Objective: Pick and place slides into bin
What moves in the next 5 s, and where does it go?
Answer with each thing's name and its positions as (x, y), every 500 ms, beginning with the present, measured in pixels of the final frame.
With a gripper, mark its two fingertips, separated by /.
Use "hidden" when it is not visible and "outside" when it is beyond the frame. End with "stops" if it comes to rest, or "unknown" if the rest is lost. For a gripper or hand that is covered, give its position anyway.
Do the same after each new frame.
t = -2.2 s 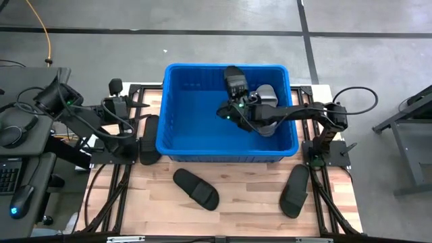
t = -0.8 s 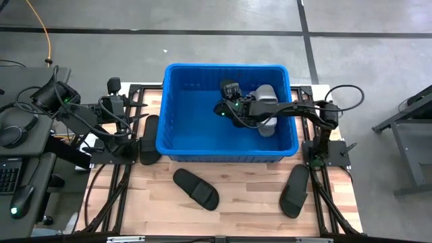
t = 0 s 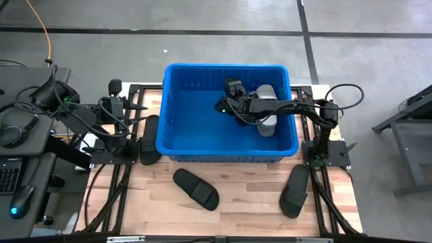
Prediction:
black slide sandal: (237, 102) (236, 104) (233, 111) (230, 117) (230, 117) (230, 117) (230, 117) (230, 117) (230, 117) (233, 115) (236, 112)
robot's right gripper: (234, 90)/(234, 90) (232, 92)/(233, 94) (232, 99)/(233, 102) (234, 104)/(235, 107) (226, 97)/(228, 100) (218, 110)/(220, 108) (230, 116)/(229, 107) (231, 113)/(229, 104) (231, 111)/(229, 102) (231, 108)/(230, 105) (231, 103)/(231, 102)

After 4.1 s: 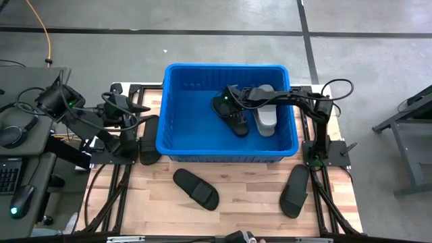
black slide sandal: (230, 117) (233, 114) (236, 111) (240, 109) (240, 110) stops
robot's left gripper: (151, 110)/(153, 117) (151, 111)/(153, 117) (151, 111)/(153, 117) (150, 112)/(151, 118) (150, 114)/(151, 121) (150, 117)/(151, 123) (150, 117)/(151, 123) (135, 125)/(134, 130) (122, 96)/(122, 100) (121, 78)/(123, 81) (166, 104)/(167, 110)
robot's right gripper: (232, 110)/(230, 102) (230, 107)/(230, 106) (232, 100)/(232, 100) (241, 100)/(241, 100) (245, 99)/(245, 99) (244, 104)/(245, 104) (242, 106)/(244, 102) (238, 91)/(240, 87) (244, 79)/(247, 76) stops

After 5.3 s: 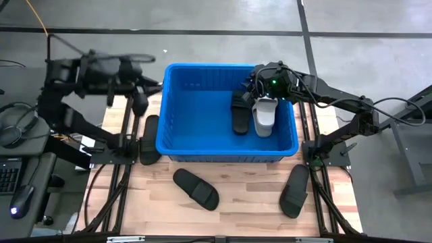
robot's left gripper: (159, 85)/(161, 90) (145, 81)/(148, 84) (149, 105)/(153, 108) (144, 106)/(148, 107) (135, 100)/(140, 101) (133, 117)/(138, 118) (132, 122)/(136, 124) (136, 118)/(139, 121) (140, 119)/(142, 123) stops

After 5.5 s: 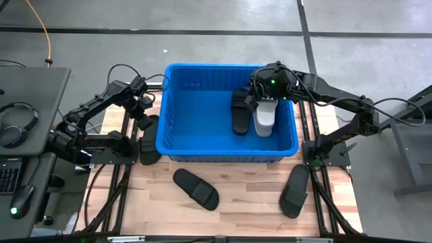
robot's left gripper: (142, 121)/(145, 124) (127, 113)/(130, 115) (117, 110)/(121, 113) (125, 119)/(128, 122) (138, 125)/(140, 128) (149, 131)/(150, 134) (151, 133)/(151, 135) (150, 137)/(149, 139) (149, 140)/(148, 143) (149, 142)/(149, 142) (153, 134)/(153, 135)

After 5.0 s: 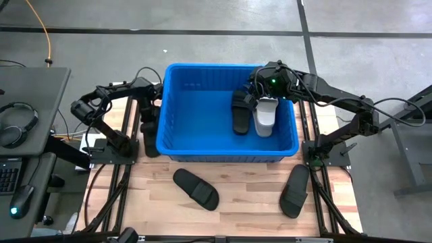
black slide sandal: (152, 132) (148, 126) (144, 116) (136, 94) (128, 74) (121, 56) (133, 48) (151, 50) (183, 59) (197, 67) (196, 65)
robot's left gripper: (153, 134)/(153, 135) (147, 127)/(147, 128) (146, 122)/(146, 122) (143, 105)/(143, 105) (127, 77)/(127, 77) (124, 64)/(124, 64) (131, 54)/(131, 54) (147, 58)/(147, 58) (181, 68)/(181, 68) (198, 78)/(198, 78) (196, 73)/(196, 73)
robot's right gripper: (242, 85)/(245, 80) (242, 85)/(245, 80) (241, 83)/(244, 78) (241, 83)/(244, 78) (238, 84)/(240, 79) (225, 85)/(226, 78) (210, 78)/(212, 69) (206, 78)/(209, 69) (213, 80)/(215, 69) (217, 79)/(221, 67) (221, 76)/(226, 65)

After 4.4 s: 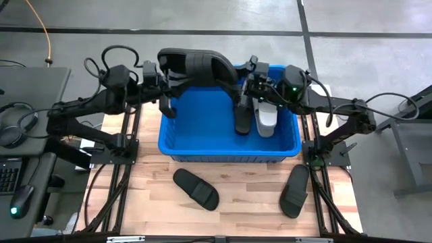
black slide sandal: (197, 67) (196, 65) (195, 64) (194, 63) (208, 59) (241, 51) (248, 74) (243, 92) (244, 97) (246, 101) (246, 105)
robot's left gripper: (197, 78)/(197, 78) (196, 74)/(196, 74) (196, 73)/(196, 73) (196, 73)/(196, 73) (197, 73)/(199, 78) (193, 78)/(194, 85) (186, 90)/(186, 97) (188, 97)/(187, 103) (188, 99)/(188, 105) stops
robot's right gripper: (217, 79)/(221, 67) (220, 77)/(224, 66) (224, 73)/(228, 63) (226, 67)/(227, 66) (237, 60)/(237, 59) (272, 52)/(273, 51) (270, 66)/(271, 66) (261, 75)/(261, 75) (258, 79)/(258, 79) (253, 83)/(253, 83) (250, 86)/(250, 86)

